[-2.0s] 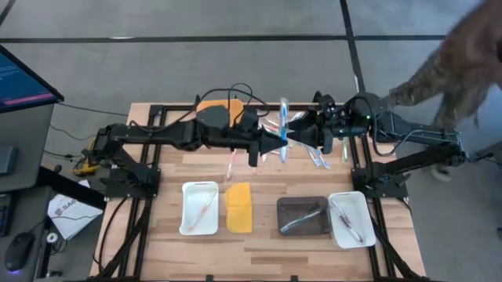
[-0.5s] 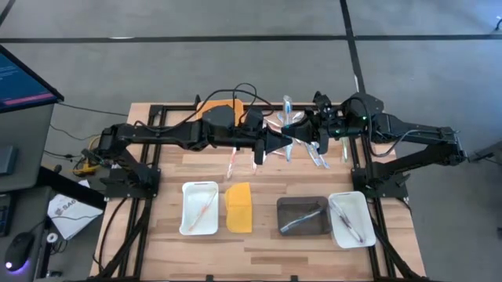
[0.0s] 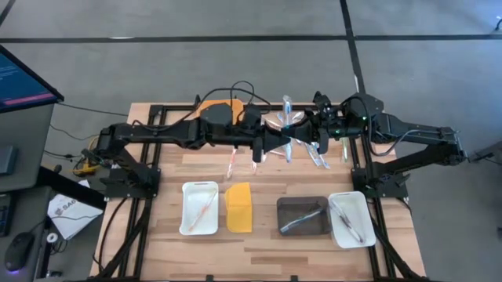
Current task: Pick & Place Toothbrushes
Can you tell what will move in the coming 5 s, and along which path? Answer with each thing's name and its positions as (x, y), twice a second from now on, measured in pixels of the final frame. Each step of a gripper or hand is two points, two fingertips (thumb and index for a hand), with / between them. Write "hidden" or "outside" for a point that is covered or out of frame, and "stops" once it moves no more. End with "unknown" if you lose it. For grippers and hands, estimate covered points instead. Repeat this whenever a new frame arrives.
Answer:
blue wrapped toothbrush: (287, 129) (296, 128) (308, 157) (305, 184) (303, 211) hidden hidden hidden hidden hidden (299, 215)
robot's left gripper: (289, 135)/(290, 139) (277, 129)/(278, 136) (266, 124)/(268, 132) (266, 125)/(268, 132) (266, 141)/(268, 147) (265, 156)/(267, 163) (266, 157)/(268, 164) (267, 157)/(268, 163) (266, 156)/(268, 163) (255, 136)/(256, 143) (243, 122)/(246, 129)
robot's right gripper: (282, 132)/(281, 131) (289, 131)/(289, 131) (301, 159)/(301, 158) (308, 191)/(308, 190) (306, 207)/(305, 206) (301, 220)/(300, 219) (298, 215)/(297, 214) (299, 213)/(298, 210) (301, 216)/(297, 207) (288, 206)/(284, 196) (265, 149)/(267, 142)

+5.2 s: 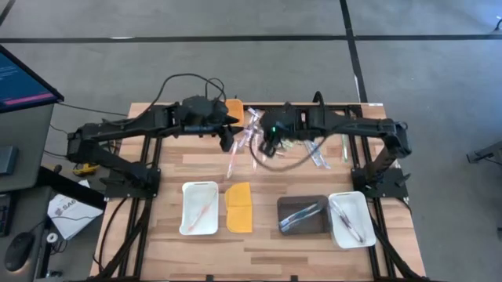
robot's left gripper: (239, 121)/(243, 127) (227, 135)/(232, 141) (226, 140)/(230, 145) (226, 140)/(230, 145) (226, 142)/(230, 147) (225, 143)/(229, 148) (223, 144)/(228, 149) (223, 144)/(228, 149) (223, 145)/(228, 150) stops
robot's right gripper: (265, 131)/(268, 126) (267, 117)/(272, 115) (285, 106)/(290, 105) (306, 107)/(312, 106) (305, 121)/(309, 118) (315, 127)/(315, 122) (315, 122)/(315, 117) (310, 121)/(309, 116) (309, 121)/(308, 116) (308, 125)/(306, 116) (313, 132)/(312, 124)

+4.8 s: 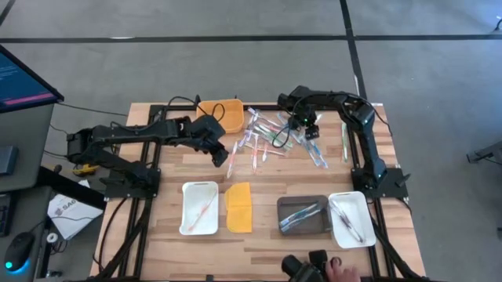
green wrapped toothbrush: (308, 128) (304, 129) (303, 129) (303, 129) (303, 129) (304, 130) (307, 132) (297, 126) (278, 115) (254, 109) (235, 105)
robot's left gripper: (224, 148)/(228, 153) (224, 147)/(228, 153) (224, 147)/(228, 153) (224, 147)/(229, 153) (224, 147)/(229, 153) (225, 147)/(229, 153) (225, 147)/(229, 152) (224, 142)/(228, 147) (212, 120)/(217, 124) stops
robot's right gripper: (316, 131)/(314, 123) (311, 134)/(310, 127) (310, 133)/(309, 127) (305, 129)/(304, 119) (307, 129)/(305, 119) (309, 134)/(308, 124) (311, 134)/(311, 132) (315, 132)/(315, 132) (272, 111)/(272, 110) (234, 103)/(234, 103) (227, 111)/(227, 111)

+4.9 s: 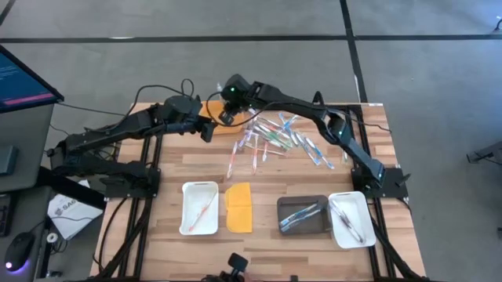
green wrapped toothbrush: (234, 103) (239, 113) (244, 127) (243, 128) (241, 130) stops
orange plastic tray: (220, 117) (223, 118) (238, 128) stops
pink wrapped toothbrush: (255, 154) (255, 154) (274, 161) (275, 161) stops
pile of wrapped toothbrushes: (282, 138) (282, 139) (292, 142) stops
robot's right gripper: (225, 108)/(225, 107) (237, 117)/(237, 116) (246, 128)/(247, 128) (245, 129)/(247, 124) (238, 130)/(243, 121) (237, 119)/(241, 114) (268, 102)/(271, 100) (301, 114)/(303, 112) (331, 134)/(334, 133) (339, 147)/(347, 146) (337, 148)/(348, 148)

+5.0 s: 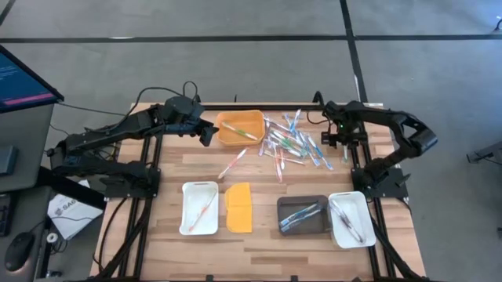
green wrapped toothbrush: (344, 142) (344, 142) (344, 141) (337, 144) (327, 137) (295, 101) (259, 107) (242, 122) (242, 128) stops
hand on the right: outside outside outside outside outside outside outside (253, 280)/(265, 273) (253, 280)/(264, 275) (252, 280)/(263, 277) (249, 280)/(253, 275)
robot's right gripper: (337, 148)/(348, 148) (339, 143)/(349, 144) (338, 145)/(345, 145) (338, 147)/(339, 147) (330, 141)/(330, 141) (294, 97)/(294, 97) (257, 105)/(257, 105) (242, 118)/(242, 117) (243, 125)/(243, 125) (242, 127)/(242, 126) (244, 130)/(244, 129)

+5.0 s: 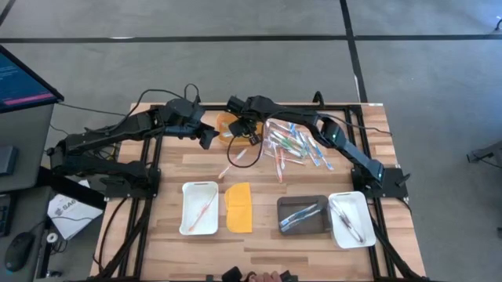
robot's left gripper: (215, 129)/(219, 133) (215, 130)/(219, 134) (215, 130)/(219, 134) (215, 130)/(219, 134) (218, 132)/(222, 136) (220, 136)/(224, 140) (223, 142)/(228, 147) (235, 163)/(240, 168) (241, 169)/(244, 172) (233, 163)/(236, 166) (233, 162)/(236, 165)
robot's right gripper: (244, 130)/(244, 129) (243, 122)/(242, 118) (242, 127)/(240, 118) (237, 122)/(237, 113) (250, 119)/(252, 113) (263, 123)/(264, 118) (262, 132)/(264, 126) (277, 129)/(280, 123) (293, 122)/(298, 116) (292, 152)/(295, 147) (281, 178)/(281, 177)

